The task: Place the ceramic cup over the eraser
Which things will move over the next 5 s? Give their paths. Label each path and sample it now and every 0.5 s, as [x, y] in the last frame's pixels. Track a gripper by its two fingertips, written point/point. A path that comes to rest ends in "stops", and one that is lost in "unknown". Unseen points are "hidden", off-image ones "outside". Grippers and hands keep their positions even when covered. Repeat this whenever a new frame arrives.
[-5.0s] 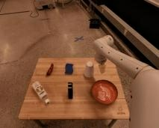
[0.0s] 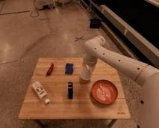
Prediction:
white ceramic cup: [86, 73] [85, 73] [83, 73] [82, 73] [81, 73] [79, 73] [75, 75] [70, 79] [68, 82] [68, 86] [68, 90]
robot's right gripper: [86, 69]/[84, 68] [84, 64]/[83, 63] [80, 66]/[79, 66] [80, 69]/[73, 66] [78, 72]/[71, 69] [80, 72]/[71, 68] [73, 72]/[70, 71] [67, 75]/[66, 75] [67, 80]/[65, 80] [66, 84]/[64, 84] [69, 87]/[60, 86]

